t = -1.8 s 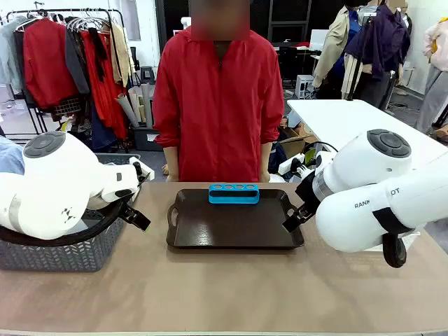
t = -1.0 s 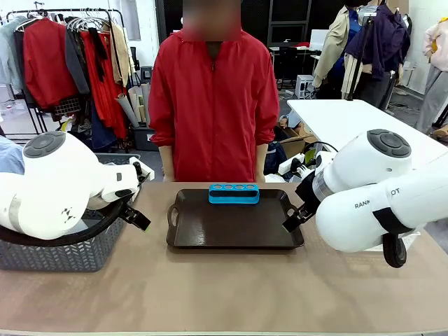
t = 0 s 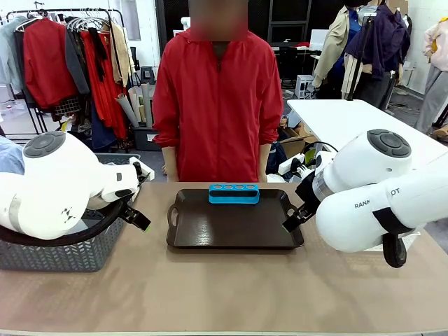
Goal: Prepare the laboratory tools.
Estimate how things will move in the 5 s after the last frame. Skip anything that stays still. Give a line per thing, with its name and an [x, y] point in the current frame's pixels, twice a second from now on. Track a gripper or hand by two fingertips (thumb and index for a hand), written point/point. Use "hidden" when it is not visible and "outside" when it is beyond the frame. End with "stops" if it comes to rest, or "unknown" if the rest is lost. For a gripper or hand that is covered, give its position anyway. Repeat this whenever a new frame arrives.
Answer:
human hand on the right: outside outside outside outside outside outside outside outside outside [272, 185]/[277, 192] [304, 176]/[312, 179]
robot's left gripper: [146, 229]/[124, 215] [152, 231]/[131, 216] [156, 210]/[139, 195] [137, 174]/[123, 161] [135, 170]/[122, 157] [131, 150]/[123, 137] [110, 120]/[108, 109] [91, 95]/[86, 85] [87, 89]/[81, 80] [81, 84]/[75, 76] [81, 85]/[75, 76]
robot's right gripper: [308, 214]/[286, 229] [300, 212]/[279, 228] [299, 194]/[278, 206] [326, 165]/[308, 174] [330, 162]/[311, 172] [326, 137]/[308, 147] [340, 100]/[324, 106] [354, 89]/[338, 94] [359, 76]/[344, 82] [362, 74]/[347, 79] [362, 74]/[347, 80]

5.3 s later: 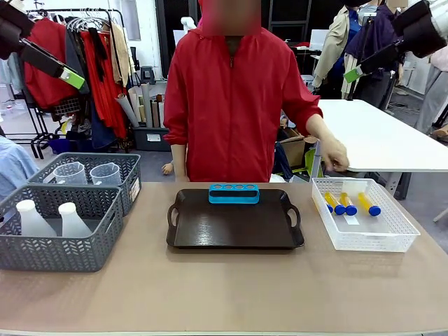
blue-capped test tube with yellow liquid: [369, 204] [368, 204] [366, 203] [335, 165] [272, 108] [236, 57] [228, 29] [225, 9] [230, 28] [243, 85] [252, 154]
human hand on the right: [329, 169]/[339, 169] [352, 194]/[361, 199] [356, 202]/[365, 207] [329, 159]/[340, 158] [275, 97]/[277, 91] [244, 46]/[237, 37] outside outside outside [250, 83]/[244, 73] [255, 139]/[253, 141]
robot's left gripper: [81, 85]/[75, 76] [81, 85]/[75, 76] [67, 94]/[55, 83] [51, 117]/[34, 105] [53, 119]/[36, 108] [56, 140]/[31, 131] [59, 163]/[32, 159] [62, 168]/[35, 165] [70, 175]/[44, 172] [69, 180]/[45, 176] [70, 185]/[47, 181]

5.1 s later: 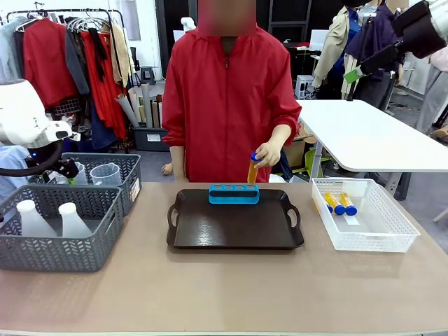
blue-capped test tube with yellow liquid: [253, 169] [252, 182] [251, 186] stops
blue-capped test tube with yellow liquid: [348, 204] [348, 204] [348, 204] [348, 204] [348, 204] [348, 204] [349, 205] [358, 197] [334, 159] [261, 73] [240, 30]
clear plastic measuring cup: [71, 181] [70, 180] [69, 180] [70, 176] [67, 160] [64, 121] [68, 80] [66, 57] [82, 71] [143, 116] [191, 151]
human hand on the right: [257, 153]/[255, 158] [253, 165]/[256, 171] [257, 165]/[272, 170] [272, 155]/[285, 156] [284, 154]/[296, 154] [341, 190]/[355, 192] [344, 205]/[359, 209] [356, 195]/[368, 197] [335, 154]/[347, 153] [266, 62]/[266, 52] [246, 21]/[242, 15]
robot's left gripper: [72, 186]/[48, 182] [73, 188]/[50, 184] [68, 189]/[55, 186] [62, 185]/[58, 184] [58, 168]/[54, 168] [50, 122]/[46, 121] [46, 77]/[44, 76] [40, 54]/[38, 52] [54, 67]/[53, 66] [118, 111]/[117, 109] [169, 147]/[169, 144]

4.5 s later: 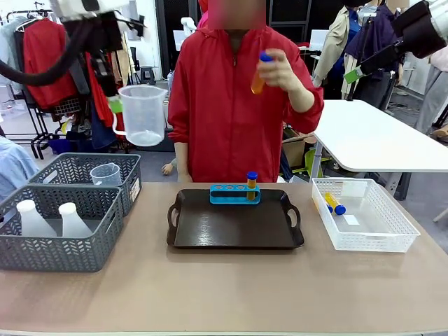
blue-capped test tube with yellow liquid: [261, 73] [240, 30] [229, 7] [228, 2] [228, 2] [229, 1] [229, 6] [231, 24] [236, 84] [238, 127] [240, 169]
clear plastic measuring cup: [143, 116] [191, 151] [213, 164] [226, 173] [242, 190] [257, 208] [257, 211] stops
human hand on the right: [266, 62]/[266, 52] [246, 21]/[242, 15] outside outside outside outside [237, 0]/[230, 0] [237, 13]/[231, 5] [238, 71]/[233, 62] [237, 112]/[236, 108] [236, 154]/[240, 154]
robot's left gripper: [118, 111]/[117, 109] [169, 147]/[169, 144] [195, 160]/[195, 158] [199, 164]/[199, 161] [229, 189]/[229, 186] [239, 204]/[240, 201] [240, 208]/[240, 205] [239, 209]/[240, 199] [236, 201]/[237, 184] [233, 199]/[234, 183] [231, 196]/[233, 180]

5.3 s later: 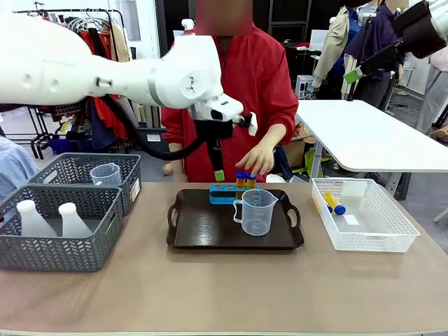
blue-capped test tube with yellow liquid: [335, 204] [335, 204] [335, 204] [335, 204] [339, 188] [266, 106] [237, 35] hidden hidden hidden [227, 74]
human hand on the right: [236, 165]/[246, 168] [275, 159]/[287, 160] [287, 158]/[302, 160] [332, 200]/[344, 207] [336, 187]/[349, 188] [267, 95]/[267, 86] [242, 21]/[236, 14] outside outside outside [231, 60]/[226, 56]
robot's left gripper: [219, 179]/[217, 163] [178, 144]/[165, 128] [105, 119]/[82, 108] [93, 118]/[67, 107] [93, 118]/[67, 108] [41, 110]/[8, 107] [31, 150]/outside [37, 178]/[3, 179] [46, 198]/[14, 198] [44, 203]/[12, 203] [44, 207]/[12, 207]

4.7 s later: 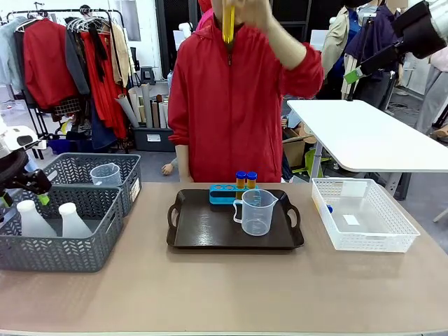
blue-capped test tube with yellow liquid: [228, 20] [226, 110] [228, 170] [229, 185] stops
blue-capped test tube with yellow liquid: [326, 204] [326, 204] [326, 204] [326, 204] [326, 204] [326, 204] [329, 203] [307, 164] [265, 98] [234, 39] hidden
white plastic conical flask: [36, 228] [35, 228] [32, 227] [31, 227] [32, 206] [24, 157] [16, 118] [13, 104] [12, 90] [42, 60] [101, 59]
human hand on the right: [234, 6]/[227, 0] [230, 97]/[224, 94] [231, 156]/[226, 156] [224, 164]/[234, 169] [280, 154]/[292, 159] [311, 178]/[323, 184] [325, 201]/[338, 207] [304, 160]/[314, 161] [265, 88]/[269, 83] [240, 29]/[236, 25] outside
robot's left gripper: [44, 204]/[12, 205] [42, 208]/[12, 208] [34, 211]/[19, 211] [33, 211]/[20, 211] [34, 191]/[20, 191] [30, 136]/[15, 136] [17, 88]/[0, 86] [20, 97]/[4, 95] [16, 81]/outside [36, 29]/[20, 24] [109, 40]/[96, 34]

